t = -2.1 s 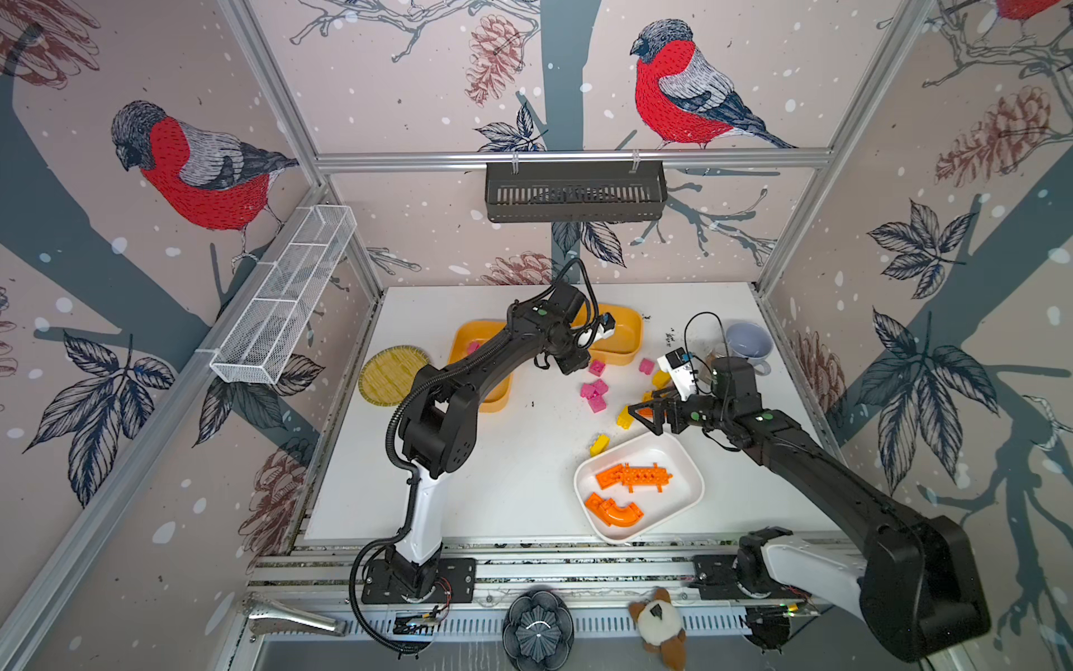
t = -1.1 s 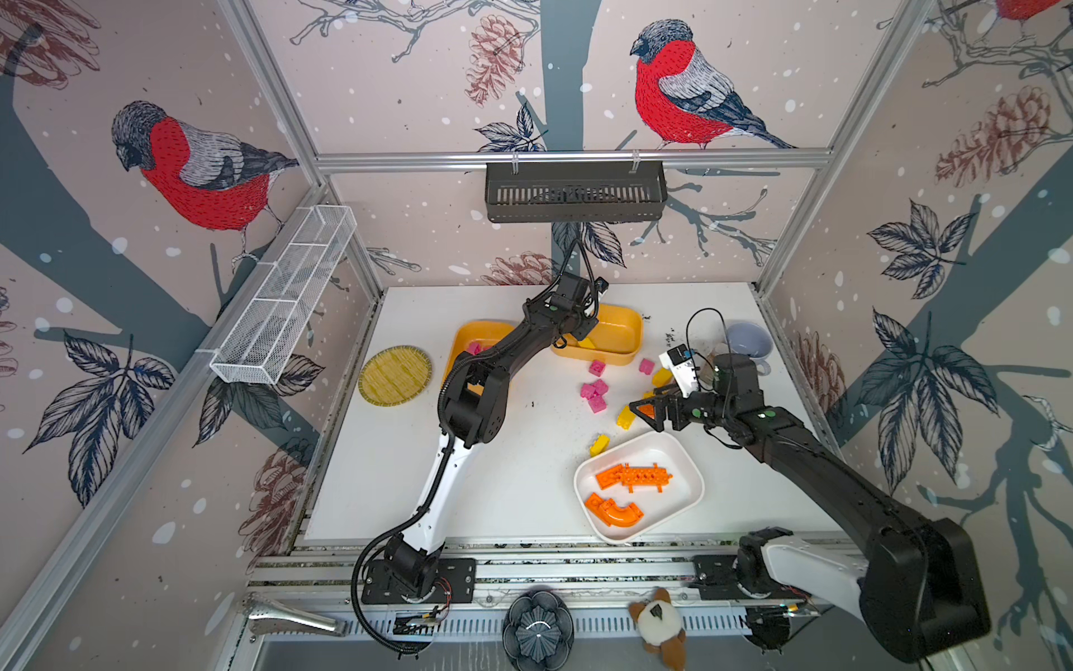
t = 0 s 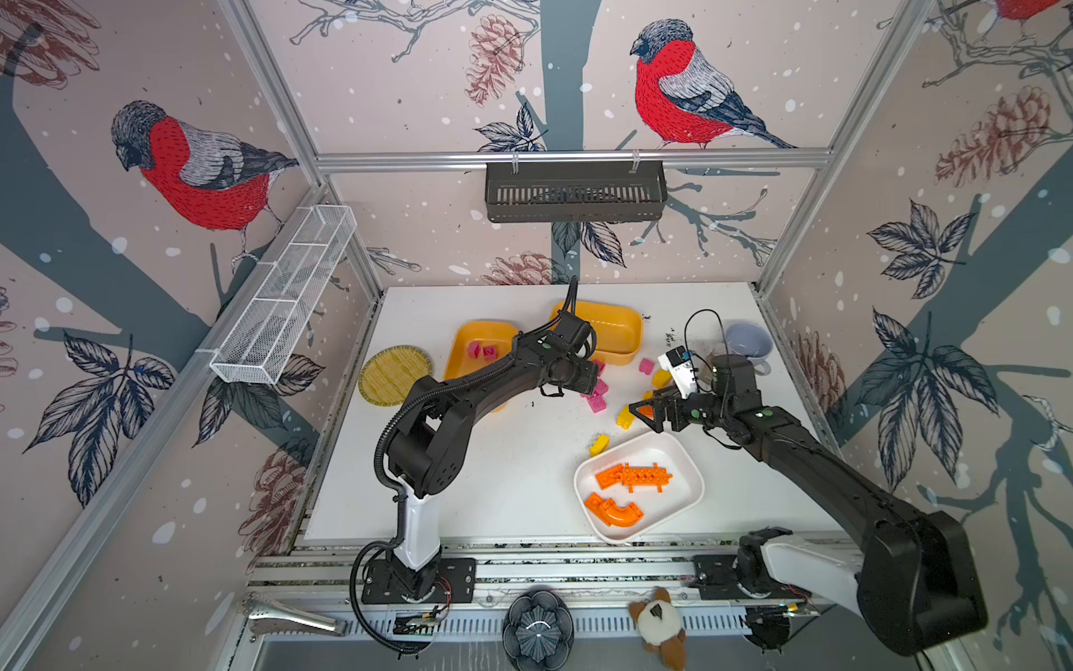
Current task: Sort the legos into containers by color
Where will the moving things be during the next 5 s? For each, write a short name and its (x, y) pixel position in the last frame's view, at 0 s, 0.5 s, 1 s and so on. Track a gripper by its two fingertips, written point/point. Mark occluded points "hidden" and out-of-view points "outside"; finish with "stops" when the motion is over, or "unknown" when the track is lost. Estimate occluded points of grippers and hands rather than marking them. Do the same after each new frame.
pink lego brick: (587, 391) (587, 391) (587, 391) hidden hidden hidden (478, 355) (470, 363) hidden (469, 364) (469, 364)
robot's left gripper: (572, 376)/(595, 383) (568, 389)/(590, 380) (572, 396)/(589, 383) (577, 400)/(587, 392) (574, 380)/(582, 375) (504, 335)/(514, 333) (464, 347)/(474, 347) (461, 348)/(485, 347) (531, 364)/(557, 363) (581, 398)/(607, 397) (581, 399)/(604, 394)
robot's right gripper: (631, 406)/(654, 393) (632, 408)/(655, 395) (631, 410)/(654, 397) (631, 410)/(654, 397) (632, 409)/(655, 396) (629, 404)/(652, 390) (616, 404)/(635, 388) (608, 395)/(626, 379) (618, 388)/(637, 373) (637, 389)/(659, 376) (640, 393)/(662, 380)

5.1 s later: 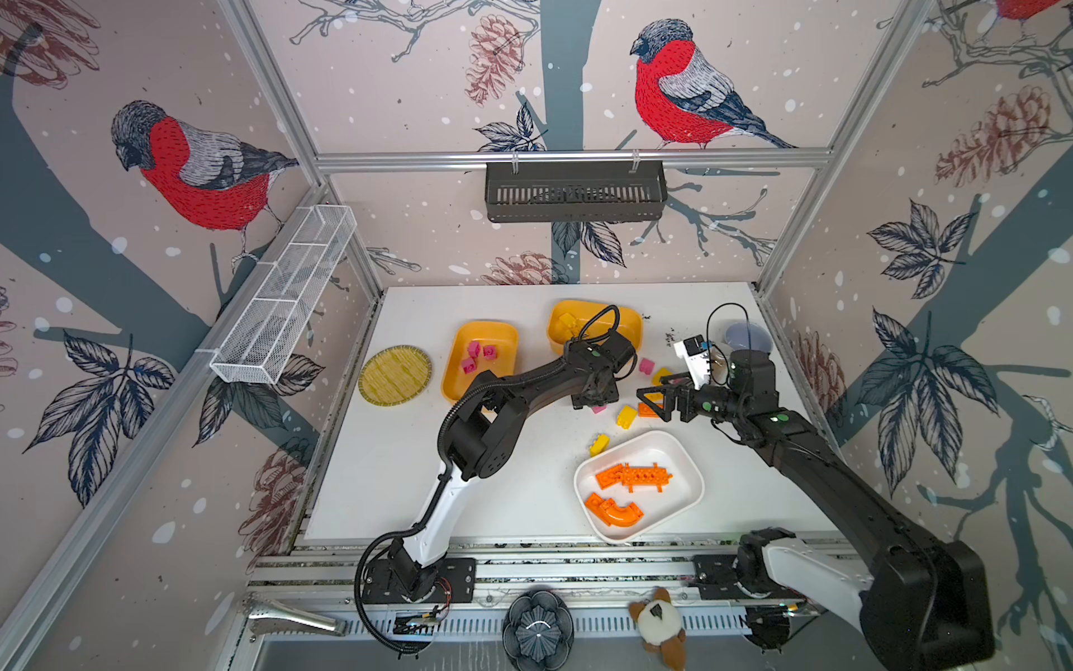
pink lego brick: (597, 404) hidden hidden hidden (485, 367) hidden hidden (485, 367) stops
pink lego brick: hidden hidden (599, 388) (599, 388) (599, 388) (599, 388) (599, 388) hidden hidden hidden (483, 354)
robot's left gripper: (582, 400)/(604, 396) (584, 405)/(595, 403) (542, 370)/(555, 369) (481, 355)/(493, 354) (481, 347)/(510, 346) (555, 373)/(584, 373) (589, 367)/(613, 378) (595, 377)/(611, 391) (596, 385)/(604, 393) (587, 368)/(596, 376) (488, 338)/(501, 340)

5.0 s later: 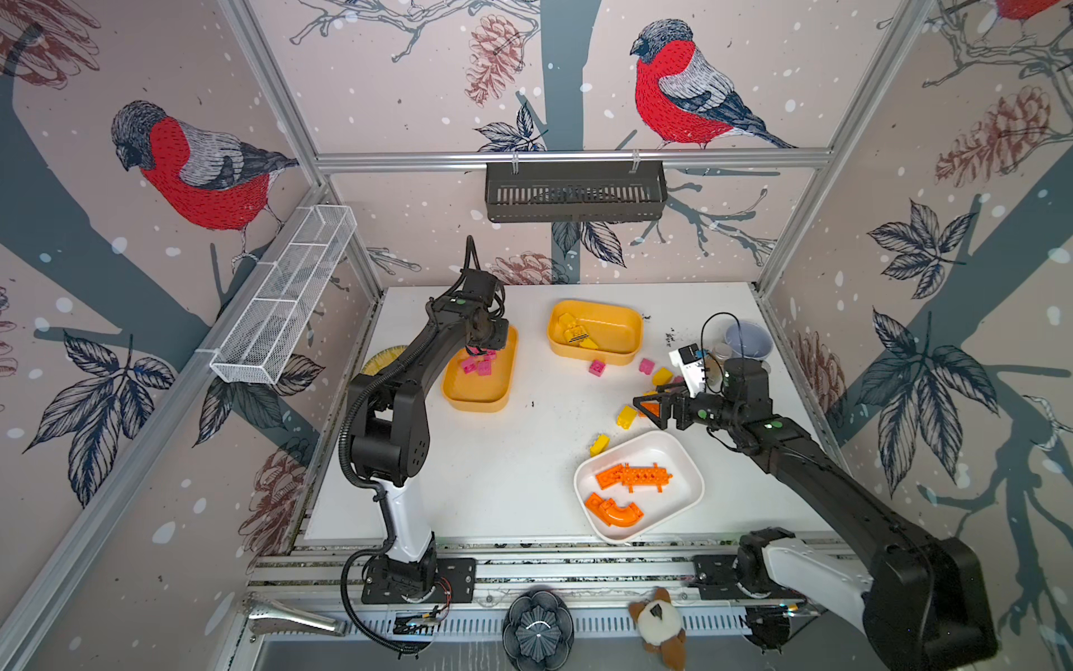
pink lego brick: (597, 367) (597, 367) (597, 367) (597, 367) hidden hidden hidden hidden hidden hidden (490, 350)
robot's left gripper: (488, 338)/(500, 340) (480, 329)/(492, 330) (486, 331)/(511, 332) (555, 366)/(580, 369) (576, 369)/(600, 375) (585, 366)/(606, 375) (590, 366)/(607, 373) (595, 366)/(605, 371) (585, 370)/(596, 375) (498, 343)/(511, 345) (484, 333)/(496, 334)

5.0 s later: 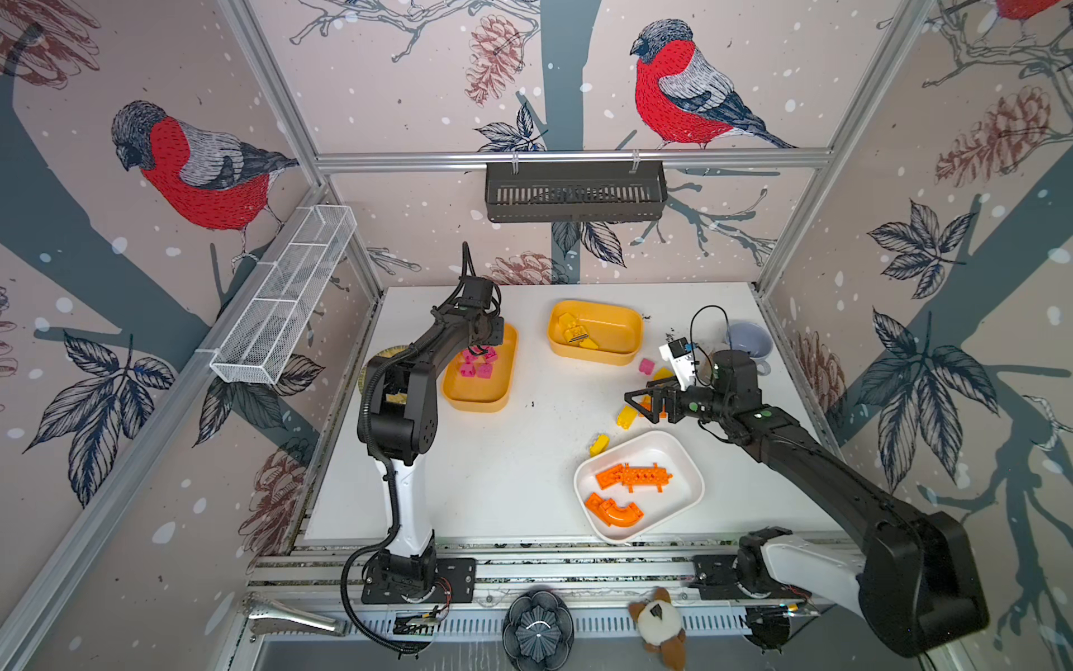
yellow lego brick: (625, 418) (625, 418) (625, 418) (625, 418) (625, 418) (625, 418) (617, 384) (609, 350) (604, 328) (605, 330) hidden
robot's left gripper: (483, 333)/(495, 334) (482, 330)/(509, 332) (484, 345)/(519, 345) (500, 363)/(532, 359) (504, 366)/(534, 361) (504, 367)/(534, 361) (504, 367)/(534, 360) (505, 361)/(535, 353) (504, 360)/(534, 352) (504, 366)/(534, 358) (504, 372)/(534, 364)
robot's right gripper: (627, 396)/(648, 385) (628, 388)/(650, 378) (620, 394)/(645, 394) (601, 391)/(633, 404) (608, 399)/(638, 416) (617, 403)/(639, 416) (619, 408)/(628, 413) (605, 345)/(615, 349) (600, 309)/(611, 314) (589, 320)/(616, 332) (590, 401)/(623, 411)

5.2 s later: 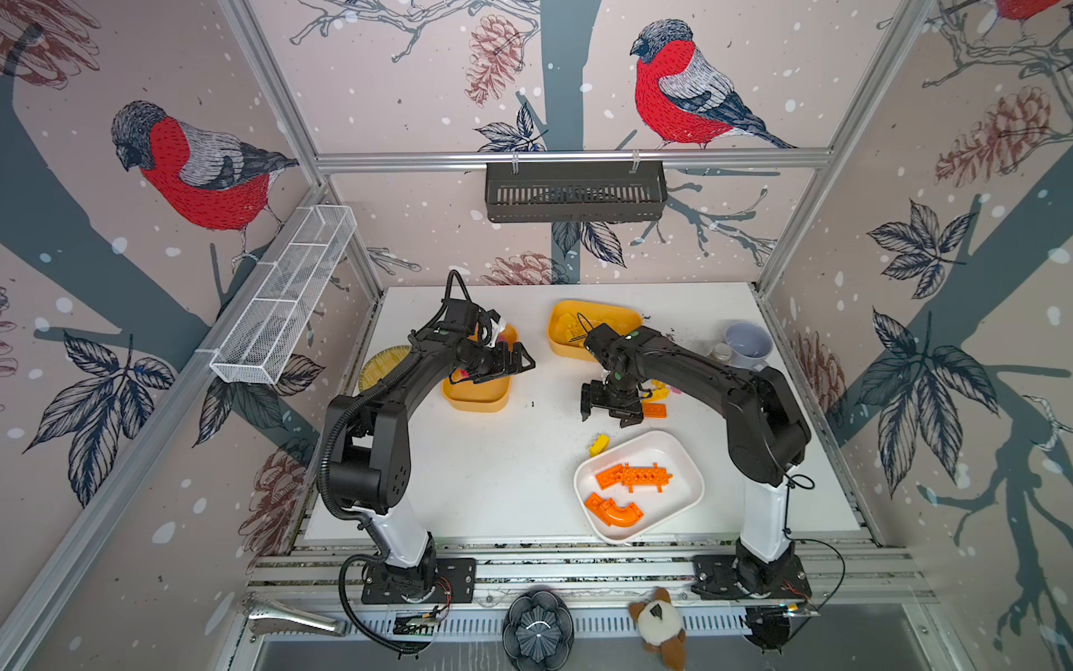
rounded yellow lego: (599, 445) (599, 445) (592, 444) (589, 444) (591, 441) (594, 400) (597, 358) (598, 326) stops
robot's left gripper: (504, 373)/(534, 365) (500, 380)/(531, 372) (500, 381)/(530, 374) (499, 383)/(529, 376) (498, 383)/(528, 377) (503, 371)/(532, 363) (512, 349)/(537, 338) (513, 350)/(538, 338) stops
robot's right gripper: (584, 416)/(617, 424) (579, 435)/(611, 441) (566, 437)/(595, 442) (571, 442)/(597, 445) (583, 442)/(594, 443) (585, 390)/(594, 392) (606, 318)/(613, 320) (600, 314)/(608, 317) (599, 308)/(615, 314) (602, 359)/(631, 367) (630, 390)/(660, 401)

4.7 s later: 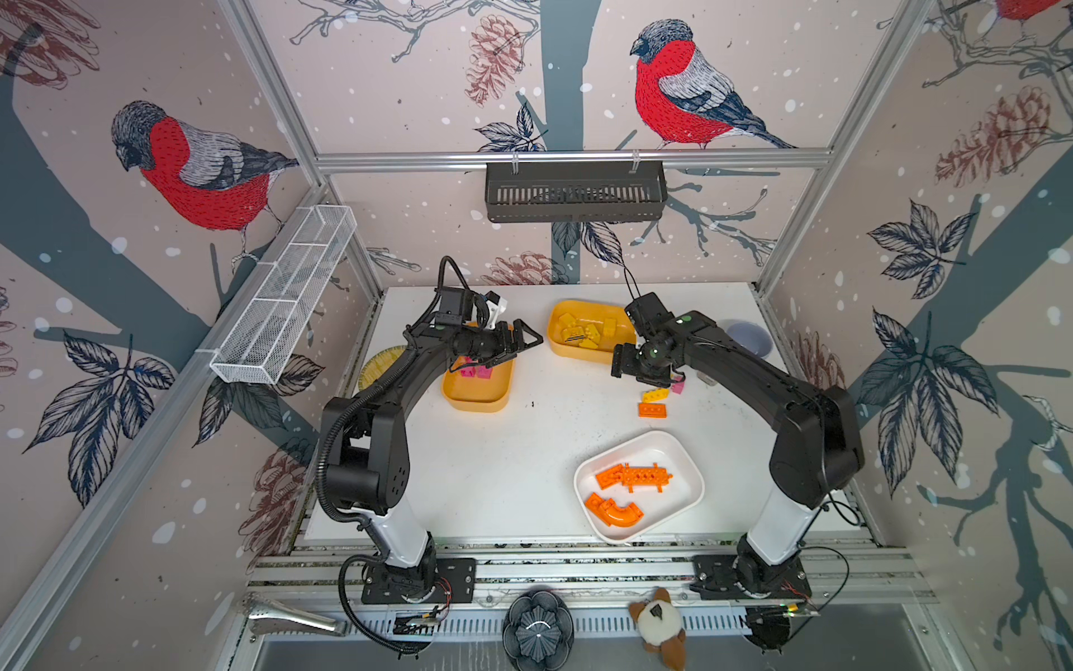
curved yellow lego: (655, 394) (655, 394) (655, 394) (653, 393) (646, 385) (638, 358) (628, 330) (624, 338) stops
robot's right gripper: (612, 371)/(642, 379) (643, 390)/(668, 404) (650, 381)/(662, 392) (648, 382)/(653, 387) (645, 383)/(649, 386) (633, 341)/(636, 344) (624, 305)/(629, 308) (622, 309)/(636, 317) (640, 352)/(663, 350) (648, 364)/(663, 355) (644, 365)/(653, 357)

